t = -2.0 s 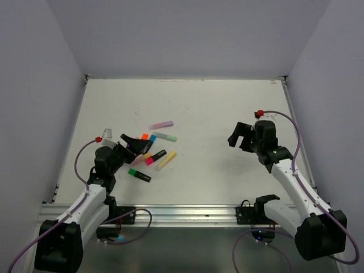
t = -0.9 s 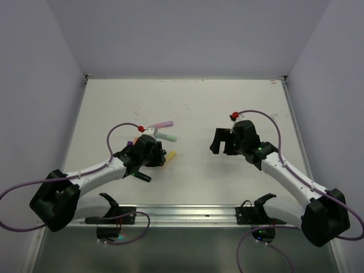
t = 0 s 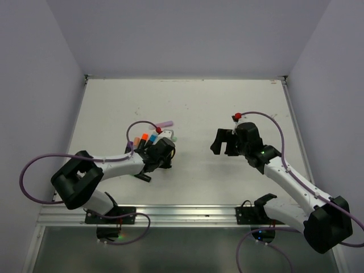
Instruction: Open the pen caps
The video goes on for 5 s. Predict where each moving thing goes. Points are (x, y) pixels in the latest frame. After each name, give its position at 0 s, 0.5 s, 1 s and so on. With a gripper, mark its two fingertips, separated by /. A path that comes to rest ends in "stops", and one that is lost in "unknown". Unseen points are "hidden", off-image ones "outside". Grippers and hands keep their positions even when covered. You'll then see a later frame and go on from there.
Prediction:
pastel yellow highlighter body: hidden (177, 168) (186, 163) (187, 164) (187, 164) (188, 163) (189, 161) (192, 158) hidden hidden hidden
yellow cap: (172, 154) (181, 160) (190, 155) (191, 156) (191, 156) (192, 155) (205, 139) (220, 132) (237, 132) (249, 131) (251, 126)
robot's left gripper: (166, 162)/(170, 162) (175, 168)/(178, 169) (184, 164)/(187, 165) (186, 163)/(189, 164) (186, 163)/(189, 164) (187, 164)/(191, 165) (193, 159)/(196, 161) (189, 164)/(192, 165) (212, 145)/(216, 146) (218, 139)/(221, 139) (217, 124)/(220, 125)
robot's right gripper: (211, 147)/(229, 147) (202, 148)/(216, 149) (190, 151)/(199, 154) (188, 153)/(192, 155) (187, 155)/(188, 156) (188, 151)/(190, 152) (195, 144)/(197, 145) (215, 128)/(218, 130) (248, 141)/(251, 143) (253, 144)/(256, 146) (251, 124)/(254, 125)

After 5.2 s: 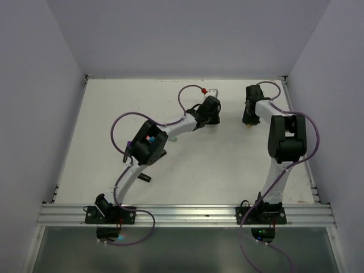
pastel lilac highlighter body: hidden hidden hidden hidden (159, 125) (159, 125) (159, 125) (160, 125) (161, 124) (168, 124) (185, 126)
lilac cap: (169, 123) hidden hidden hidden (169, 123) (169, 123) (169, 123) (169, 122) (167, 118) (174, 118) (192, 117)
robot's left gripper: (215, 120)/(219, 120) (217, 119)/(220, 119) (214, 118)/(224, 118) (187, 102)/(199, 104) (152, 126)/(159, 129) (154, 118)/(161, 123) (158, 119)/(164, 123) (156, 124)/(162, 128) (161, 125)/(161, 125) (167, 118)/(168, 118) (187, 129)/(187, 130)
robot's right gripper: (248, 124)/(251, 124) (244, 119)/(249, 119) (241, 117)/(252, 117) (225, 118)/(239, 118) (213, 131)/(227, 131) (210, 134)/(223, 133) (210, 133)/(223, 133) (209, 132)/(222, 132) (209, 132)/(222, 132) (199, 129)/(211, 131) (191, 125)/(200, 127)

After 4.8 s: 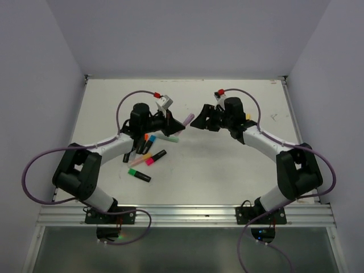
pastel lilac highlighter body: (183, 126) (189, 127) (190, 131) (190, 131) (192, 132) (194, 131) (198, 128) (202, 136) (209, 121) (209, 121) (212, 121)
lilac cap: (190, 117) (195, 118) (196, 123) (195, 123) (197, 123) (199, 122) (209, 114) hidden (256, 115) (258, 122) (256, 120)
robot's left gripper: (184, 126)/(184, 127) (190, 129)/(190, 129) (192, 131)/(192, 131) (193, 129)/(193, 129) (195, 130)/(195, 131) (197, 130)/(197, 130) (199, 127)/(199, 128) (202, 138)/(202, 139) (211, 121)/(211, 121) (211, 121)/(211, 121) (213, 117)/(215, 116)
robot's right gripper: (191, 124)/(200, 126) (192, 124)/(200, 126) (193, 118)/(201, 119) (193, 119)/(201, 121) (193, 120)/(196, 120) (197, 119)/(200, 120) (203, 113)/(206, 114) (236, 90)/(240, 92) (255, 113)/(260, 115) (257, 123)/(261, 124) (253, 119)/(260, 121)

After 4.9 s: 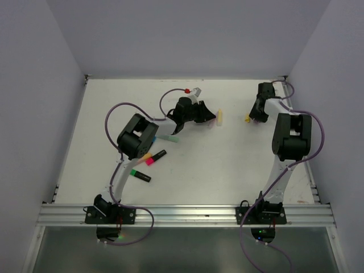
pastel green highlighter body: (165, 137) (165, 137) (165, 137) (165, 137) (165, 137) hidden (165, 132) (164, 132) (164, 132) (167, 130) (184, 132)
pastel green cap: (175, 139) (175, 139) (175, 139) (175, 139) (175, 139) hidden (174, 127) (173, 127) (173, 127) (174, 124) (191, 124)
robot's left gripper: (212, 117)/(215, 117) (211, 118)/(215, 117) (195, 105)/(201, 105) (166, 128)/(170, 129) (170, 143)/(170, 143) (179, 136)/(179, 136) (173, 123)/(177, 124) (157, 122)/(167, 127) (156, 129)/(164, 134) (163, 135)/(164, 135) (177, 135)/(178, 136)
robot's right gripper: (254, 119)/(260, 121) (250, 117)/(259, 121) (247, 110)/(263, 116) (224, 121)/(241, 122) (226, 124)/(243, 125) (226, 125)/(244, 127) (227, 126)/(244, 128) (225, 126)/(243, 127) (225, 128)/(242, 129) (225, 128)/(242, 129) (208, 128)/(221, 131)

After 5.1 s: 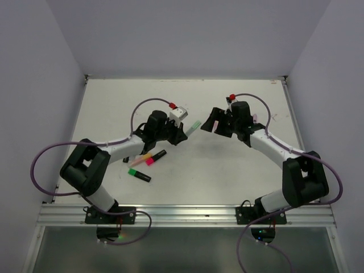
pastel green highlighter body: (189, 132) (197, 136) (197, 136) (198, 137) (203, 132) (204, 135) (207, 124) stops
pastel green cap: (197, 125) (204, 128) (204, 128) (205, 129) (209, 124) (236, 101) hidden (261, 120) (261, 122) (260, 122) hidden
robot's left gripper: (185, 136)/(186, 137) (194, 140)/(195, 141) (194, 141)/(197, 144) (198, 141)/(199, 142) (202, 136)/(204, 138) (202, 141)/(204, 143) (206, 127)/(209, 128) (206, 126)/(209, 126) (206, 124)/(212, 123) (202, 124)/(210, 124) (176, 114)/(192, 118)
robot's right gripper: (202, 127)/(214, 131) (200, 126)/(206, 129) (200, 128)/(202, 129) (200, 128)/(202, 129) (207, 122)/(209, 123) (237, 99)/(239, 101) (257, 120)/(260, 121) (262, 120)/(266, 121) (261, 123)/(265, 124) (256, 117)/(267, 120) (231, 107)/(251, 112)

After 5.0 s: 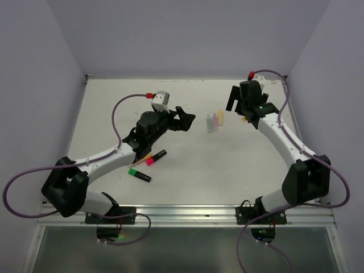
black highlighter with blue cap: hidden hidden (149, 144) hidden hidden hidden (169, 143) (170, 143) (176, 139) (179, 139) (182, 139)
robot's left gripper: (177, 112)/(194, 115) (151, 134)/(168, 133) (143, 138)/(157, 137) (144, 143)/(157, 143) (147, 146)/(159, 146) (159, 142)/(159, 142) (163, 142)/(163, 142) (164, 146)/(171, 146) (173, 139)/(173, 139) (177, 140)/(177, 140) (180, 140)/(180, 140)
robot's right gripper: (232, 106)/(251, 111) (208, 128)/(223, 131) (202, 131)/(217, 132) (203, 132)/(218, 133) (203, 133)/(218, 134) (203, 133)/(218, 134) (198, 135)/(211, 137) (196, 134)/(209, 137) (196, 133)/(209, 135) (195, 132)/(208, 135) (192, 140)/(194, 141)

